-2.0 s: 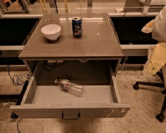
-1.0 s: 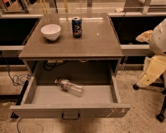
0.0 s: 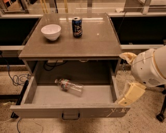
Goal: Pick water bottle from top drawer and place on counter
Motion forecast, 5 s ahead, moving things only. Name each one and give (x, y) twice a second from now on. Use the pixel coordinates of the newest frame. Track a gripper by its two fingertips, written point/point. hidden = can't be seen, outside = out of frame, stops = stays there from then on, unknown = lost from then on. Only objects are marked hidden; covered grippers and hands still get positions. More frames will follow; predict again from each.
robot gripper: (115, 103)/(120, 56) (102, 96)/(110, 53) (88, 89)/(101, 51) (86, 91)/(99, 54) (79, 97)/(93, 62) (75, 98)/(89, 66) (70, 97)/(86, 69) (67, 97)/(82, 70) (65, 97)/(80, 71) (64, 98)/(79, 72) (63, 98)/(78, 74)

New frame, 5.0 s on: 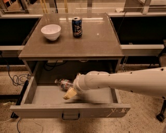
clear plastic water bottle: (70, 87) (70, 87) (69, 86) (69, 86) (69, 85) (71, 80) (76, 74) (83, 69) (85, 68) (87, 59) (88, 50)
robot gripper: (63, 98)/(78, 74) (65, 93)/(74, 78) (66, 90)/(72, 81) (66, 89)/(71, 81) (66, 89)/(71, 80) (68, 83)/(73, 75) (73, 77)/(78, 69) (80, 73)/(85, 64) (83, 71)/(88, 62) (85, 63)/(90, 54) (86, 54)/(91, 44)

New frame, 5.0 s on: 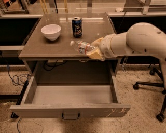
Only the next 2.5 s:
clear plastic water bottle: (88, 50) (87, 43) (85, 41) (85, 43) stops
robot gripper: (86, 54)/(91, 44) (86, 47)/(90, 37) (84, 44)/(87, 35) (84, 46)/(88, 37) stops

